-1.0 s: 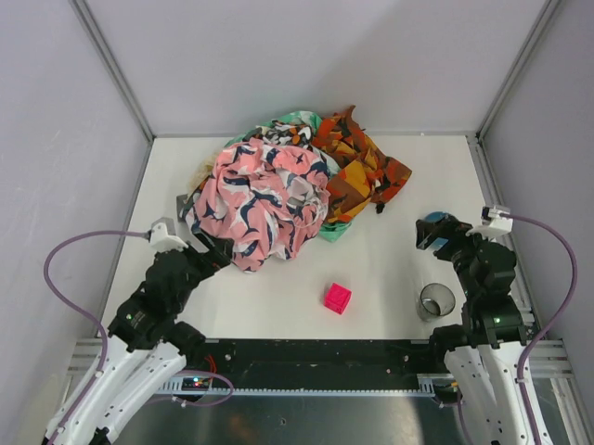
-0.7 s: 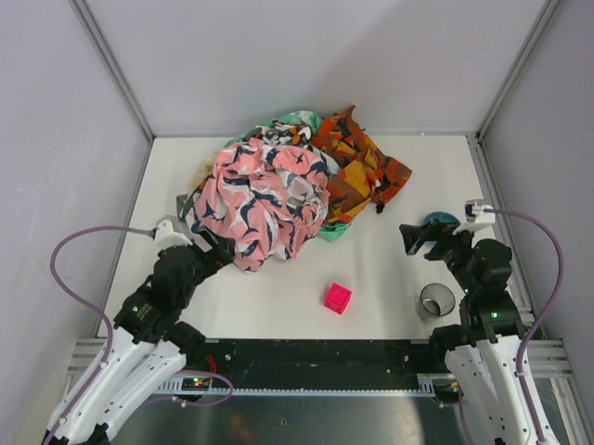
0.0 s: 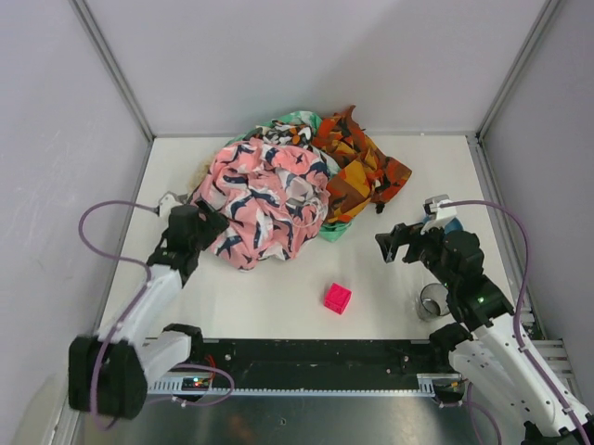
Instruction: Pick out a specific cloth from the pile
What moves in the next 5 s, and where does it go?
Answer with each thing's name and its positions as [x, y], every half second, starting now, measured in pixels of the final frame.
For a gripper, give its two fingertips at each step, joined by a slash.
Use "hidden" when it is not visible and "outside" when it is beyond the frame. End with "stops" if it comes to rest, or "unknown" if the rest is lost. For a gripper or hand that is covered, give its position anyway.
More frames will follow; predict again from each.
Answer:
gray cloth: [236, 211] [236, 211] [239, 212] [242, 213] [238, 213] [238, 213] [238, 213] [241, 215] [240, 216] [232, 211] [210, 178]
pink and navy patterned cloth: [264, 200] [274, 194] [288, 177] [311, 153] [345, 170] [349, 172] stops
cream cloth: [249, 185] [254, 185] [261, 185] [268, 183] [260, 180] [266, 180] [266, 180] [266, 180] [266, 180] [268, 179] [271, 181]
black, orange and white spotted cloth: [283, 142] [289, 140] [291, 127] [302, 114] [329, 137] stops
left gripper: [202, 199]/[228, 222] [222, 171]/[240, 197] [250, 148]/[261, 167] [291, 108]/[297, 124] [331, 131]/[337, 145] [297, 101]/[306, 139] [244, 177]/[253, 211] [242, 176]/[251, 201] [244, 189]/[248, 200] [236, 188]/[237, 194] [207, 124]/[203, 138]
right gripper: [377, 235]/[387, 262] [376, 235]/[385, 261] [382, 232]/[389, 259] stops

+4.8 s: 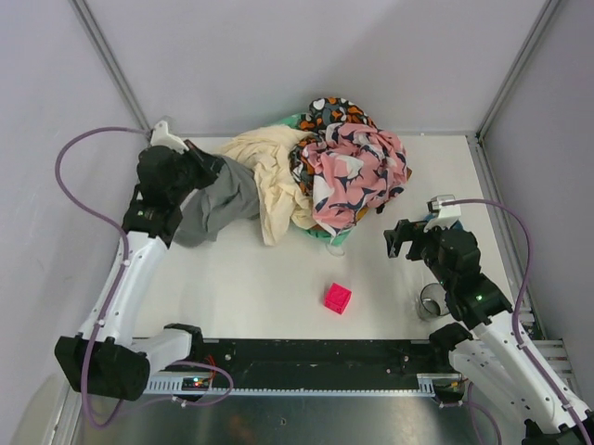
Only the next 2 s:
gray cloth: [215, 200] [199, 136] [196, 182] [177, 232] [173, 249]
cream cloth: [271, 176] [272, 190] [267, 188] [262, 187] [261, 186]
left gripper: [222, 160]/[218, 170] [178, 54]/[175, 79] [159, 117]/[161, 140] [153, 188]/[156, 203] [179, 215]/[185, 228]

